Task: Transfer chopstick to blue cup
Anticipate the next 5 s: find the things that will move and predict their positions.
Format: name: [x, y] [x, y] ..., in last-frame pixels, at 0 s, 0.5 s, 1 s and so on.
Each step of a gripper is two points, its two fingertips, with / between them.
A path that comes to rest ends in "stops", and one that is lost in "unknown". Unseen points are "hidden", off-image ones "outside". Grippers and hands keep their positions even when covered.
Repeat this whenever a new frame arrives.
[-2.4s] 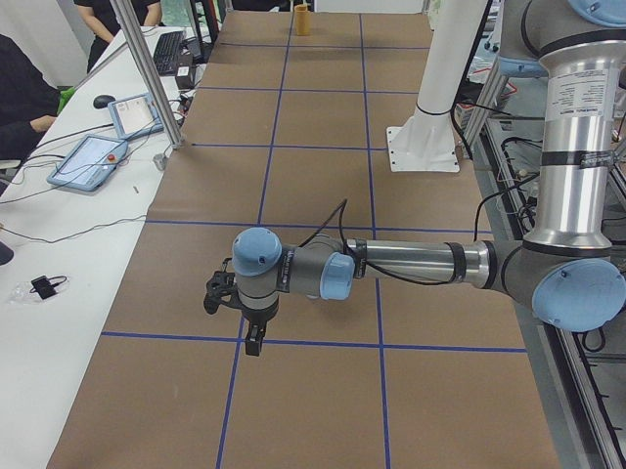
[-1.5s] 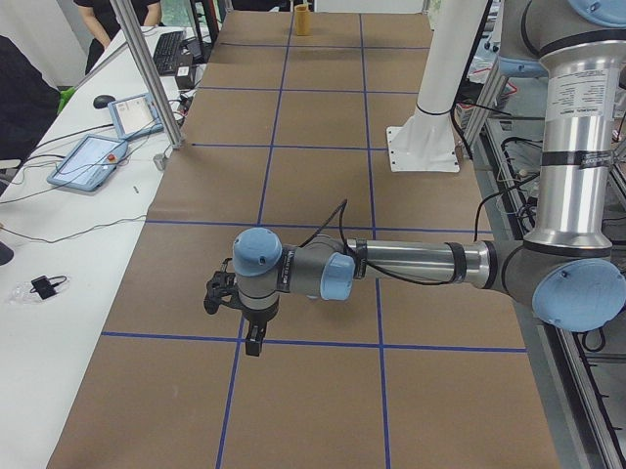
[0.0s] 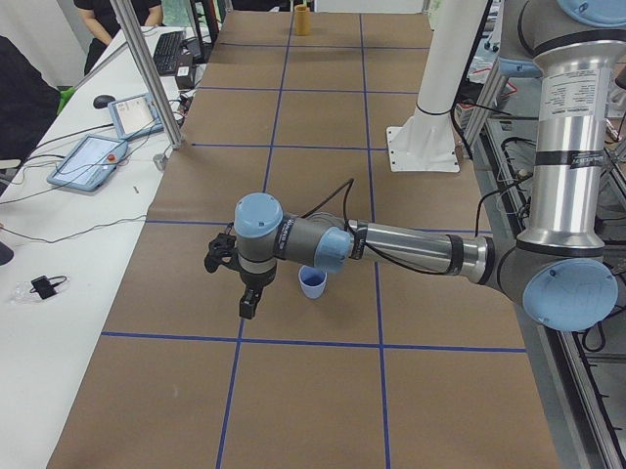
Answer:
blue cup: [312, 282] [312, 282] [312, 282] [312, 282] [312, 282] [312, 282] [312, 282] [304, 256] [290, 211] [277, 169] [280, 153]
robot's left gripper: [252, 313]/[265, 282] [275, 303]/[284, 273] [297, 302]/[303, 273] [302, 302]/[308, 273] [304, 300]/[310, 272] [305, 303]/[312, 276] [310, 298]/[314, 284] [312, 284]/[312, 282] [294, 241]/[294, 239] [277, 172]/[277, 171] [287, 132]/[287, 131]

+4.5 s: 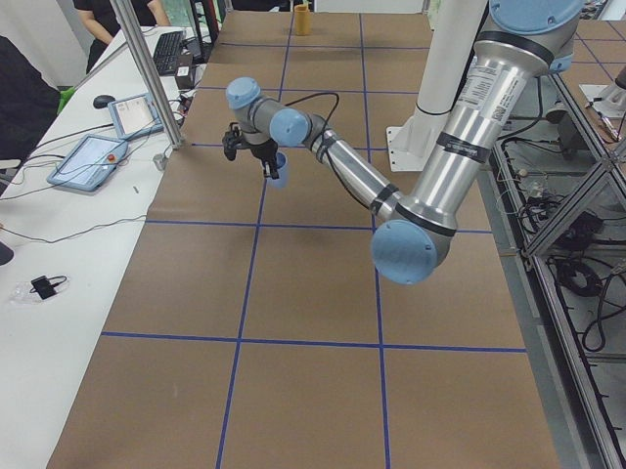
blue cup: [277, 170] [280, 154] [282, 139] [286, 131] [292, 132] stops
robot's left gripper: [277, 178]/[277, 177] [287, 132]/[287, 132] [284, 136]/[284, 135] [291, 136]/[290, 135] [294, 136]/[294, 135] [296, 138]/[296, 137] [295, 140]/[295, 136] [289, 132]/[288, 115] [277, 125]/[275, 106] stops
robot's right gripper: [308, 10]/[310, 3] [309, 10]/[310, 3] [308, 10]/[310, 3] [308, 10]/[310, 3] [309, 10]/[310, 4] [308, 10]/[310, 4] [308, 10]/[310, 4] [307, 9]/[308, 3] outside outside outside

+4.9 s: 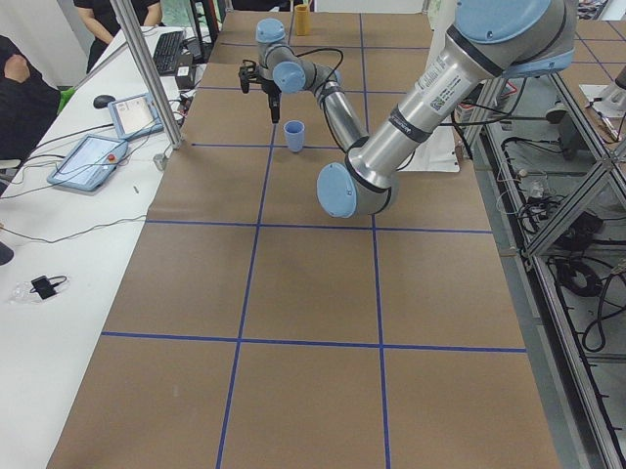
robot's left gripper: [275, 123]/[273, 103] [275, 126]/[274, 106] [276, 126]/[274, 107] [276, 128]/[275, 108] [277, 127]/[275, 108] [277, 125]/[275, 106] [277, 126]/[275, 107] [277, 127]/[275, 108] [277, 127]/[275, 107] [268, 140]/[268, 121] [253, 171]/[257, 150]
robot's right gripper: outside [302, 5]/outside [307, 8]/[310, 1] [310, 9]/[310, 6] [309, 6]/[310, 4] outside outside outside outside outside outside

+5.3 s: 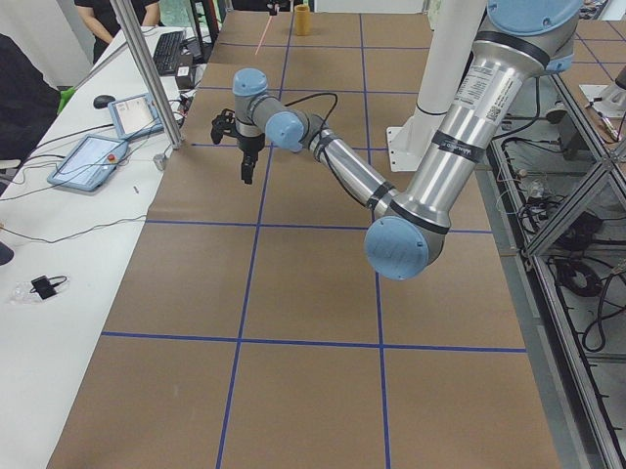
pink chopstick: [264, 34] [275, 64] [288, 84] [298, 101] [300, 109] [302, 118] [304, 125] stops
robot's left gripper: [249, 183]/[254, 162] [245, 197]/[253, 176] [246, 205]/[254, 183] [246, 207]/[254, 185] [246, 207]/[254, 185] [246, 208]/[254, 186] [246, 208]/[254, 186] [244, 208]/[252, 186] [238, 220]/[247, 198] [233, 247]/[244, 222] [244, 296]/[256, 267]
robot's right gripper: [271, 18]/[273, 18] [284, 47]/[285, 46] [300, 67]/[301, 67] [307, 83]/[308, 82] [311, 92]/[312, 91] [310, 105]/[311, 104] [305, 105]/[309, 102] [291, 87]/[298, 80] [277, 54]/[281, 46] [282, 23]/[286, 15] [295, 10]/[297, 2]

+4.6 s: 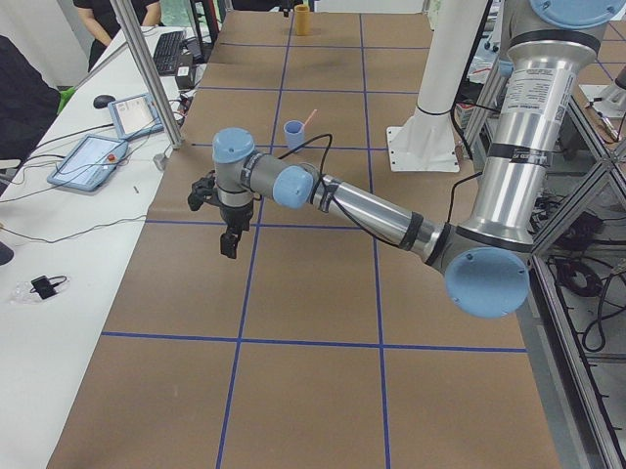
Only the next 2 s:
robot's left gripper: [233, 257]/[245, 232] [248, 302]/[259, 272] [259, 321]/[268, 290] [263, 337]/[272, 303] [268, 347]/[277, 312]
robot's right gripper: [285, 18]/[289, 10] [296, 11]/[298, 3] [303, 12]/[305, 3] [305, 8]/outside [305, 6]/outside

